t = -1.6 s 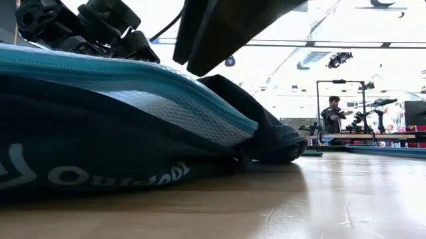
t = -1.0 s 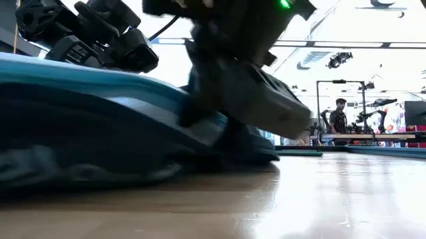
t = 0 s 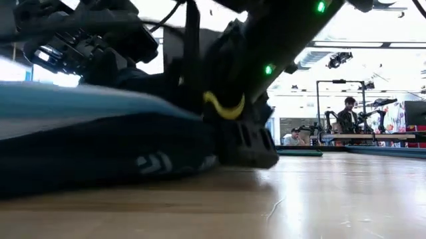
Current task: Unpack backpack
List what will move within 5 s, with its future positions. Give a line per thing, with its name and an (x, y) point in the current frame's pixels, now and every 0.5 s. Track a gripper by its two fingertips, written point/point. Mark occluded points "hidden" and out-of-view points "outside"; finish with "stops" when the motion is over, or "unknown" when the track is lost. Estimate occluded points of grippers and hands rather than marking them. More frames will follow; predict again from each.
dark navy Outdoor Products bag: (116, 136) (123, 138) (129, 141) (131, 140) (125, 134) (120, 128) (126, 126) (122, 124) (112, 121) (118, 119) (149, 131)
white mesh pouch with blue zipper: (70, 126) (79, 118) (88, 111) (92, 101) (89, 87) (87, 75) (91, 71) (77, 98) (79, 122) (75, 140) (83, 114)
robot's left gripper: (153, 105)/(144, 99) (156, 83)/(147, 76) (163, 79)/(156, 74) (163, 79)/(156, 73) (152, 73)/(149, 71) (137, 65)/(137, 65) (137, 66)/(137, 66) (128, 41)/(128, 41) (93, 3)/(93, 3) (141, 40)/(135, 35) (142, 47)/(128, 41)
robot's right gripper: (200, 130)/(200, 127) (217, 144)/(208, 113) (210, 54)/(191, 38) (120, 110)/(116, 76) (128, 45)/(128, 45) (130, 66)/(130, 65) (104, 25)/(101, 20) (123, 89)/(123, 89) (148, 124)/(148, 124) (169, 160)/(169, 160) (210, 122)/(210, 122)

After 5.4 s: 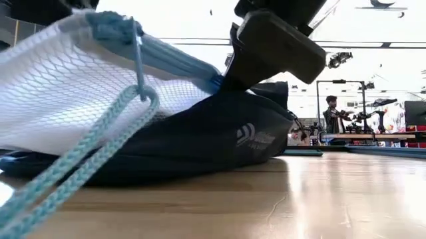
dark navy Outdoor Products bag: (180, 137) (232, 129) (265, 125) (293, 128) (304, 125) (303, 119) (301, 112) (298, 108) (294, 106) (278, 104) (252, 106)
white mesh pouch with blue zipper: (100, 96) (147, 94) (182, 101) (219, 108) (226, 110) (214, 106) (210, 103) (208, 101) (202, 100) hidden hidden
robot's left gripper: (108, 22)/(95, 19) (34, 75)/outside (200, 85)/(191, 98) (236, 114)/(230, 122) (116, 142)/(115, 143) (121, 115)/(121, 115) (133, 91)/(133, 91) (134, 78)/(134, 78) (131, 77)/(131, 77) (127, 88)/(127, 88) (149, 71)/(149, 71)
robot's right gripper: (221, 95)/(221, 95) (237, 70)/(237, 70) (239, 66)/(239, 66) (244, 62)/(244, 62) (258, 70)/(258, 70) (325, 85)/(325, 85) (373, 138)/(373, 138) (324, 85)/(299, 85) (209, 52)/(204, 52) (207, 129)/(207, 129) (174, 118)/(174, 118)

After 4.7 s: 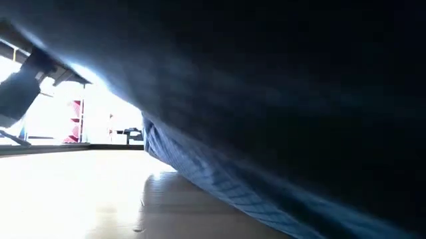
dark navy Outdoor Products bag: (266, 103) (240, 109) (216, 118) (213, 119) (215, 116) (239, 119) (280, 116) (280, 116) (279, 116) (274, 115) (270, 113)
robot's left gripper: (138, 75)/(138, 75) (157, 69)/(157, 69) (135, 0)/(133, 8) (193, 36)/(191, 39) (204, 116)/(202, 118) (217, 109)/(215, 111) (222, 130)/(221, 133) (216, 80)/(215, 83) (173, 66)/(173, 68) (149, 121)/(151, 125) (154, 102)/(154, 102)
robot's right gripper: (201, 138)/(201, 138) (157, 118)/(157, 118) (159, 102)/(160, 102) (249, 63)/(246, 62) (245, 144)/(246, 138) (259, 150)/(259, 150) (244, 105)/(244, 105) (245, 96)/(245, 96) (249, 96)/(249, 96) (250, 98)/(250, 98) (258, 103)/(258, 103)

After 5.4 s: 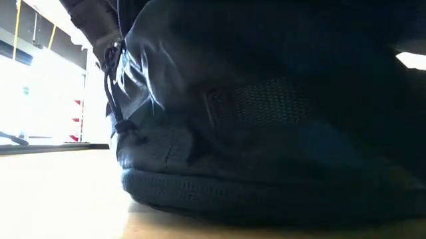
dark navy Outdoor Products bag: (270, 113) (263, 110) (253, 110) (250, 116) (250, 116) (250, 116) (248, 116) (258, 116) (264, 116) (243, 116) (234, 116)
robot's left gripper: (156, 98)/(156, 98) (156, 77)/(156, 77) (152, 58)/(152, 58) (173, 93)/(175, 92) (174, 106)/(175, 100) (179, 112)/(179, 107) (176, 117)/(176, 116) (169, 96)/(169, 96) (168, 93)/(168, 93) (170, 91)/(170, 91) (166, 76)/(166, 76)
robot's right gripper: (216, 52)/(218, 50) (147, 89)/(149, 90) (170, 138)/(170, 138) (167, 139)/(167, 139) (168, 140)/(168, 140) (168, 140)/(168, 140) (173, 143)/(173, 143) (200, 161)/(200, 161) (202, 112)/(202, 112) (157, 109)/(157, 109) (201, 159)/(201, 159)

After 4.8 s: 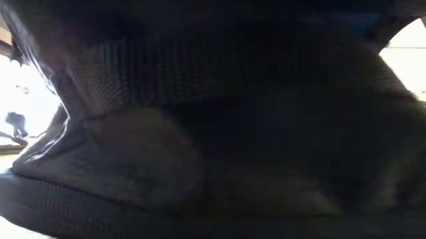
dark navy Outdoor Products bag: (223, 116) (244, 116) (250, 116) (248, 116) (243, 116) (254, 113) (247, 115) (243, 116) (238, 116) (218, 116) (211, 116)
robot's left gripper: (171, 83)/(171, 83) (157, 80)/(157, 80) (180, 98)/(182, 94) (172, 114)/(174, 107) (172, 125)/(172, 125) (154, 130)/(154, 130) (207, 72)/(207, 67) (193, 101)/(193, 85) (208, 145)/(214, 131) (197, 141)/(197, 141) (189, 113)/(189, 113)
robot's right gripper: (180, 142)/(180, 142) (234, 171)/(234, 171) (224, 163)/(224, 163) (221, 162)/(221, 162) (222, 163)/(222, 163) (287, 171)/(287, 171) (270, 160)/(270, 160) (266, 159)/(266, 159) (264, 159)/(264, 159) (286, 163)/(286, 163) (304, 160)/(304, 160)

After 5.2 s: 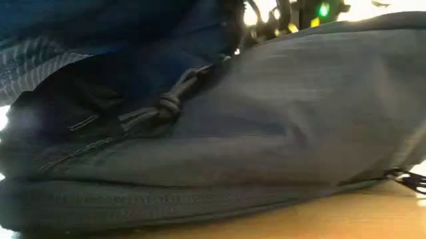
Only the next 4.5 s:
dark navy Outdoor Products bag: (206, 116) (206, 116) (209, 116) (210, 119) (210, 119) (214, 119) (216, 114) (192, 118) (176, 123) (175, 121)
robot's left gripper: (187, 113)/(187, 113) (184, 109)/(184, 109) (185, 81)/(185, 81) (161, 71)/(161, 71) (98, 83)/(95, 81) (103, 117)/(91, 101) (112, 89)/(111, 88) (119, 20)/(119, 20) (115, 45)/(115, 45) (68, 57)/(58, 47)
robot's right gripper: (286, 127)/(286, 127) (209, 82)/(209, 82) (187, 137)/(187, 137) (204, 92)/(204, 92) (179, 79)/(179, 79) (182, 86)/(182, 86) (171, 138)/(171, 138) (145, 134)/(145, 134) (226, 51)/(227, 51) (271, 95)/(277, 98)

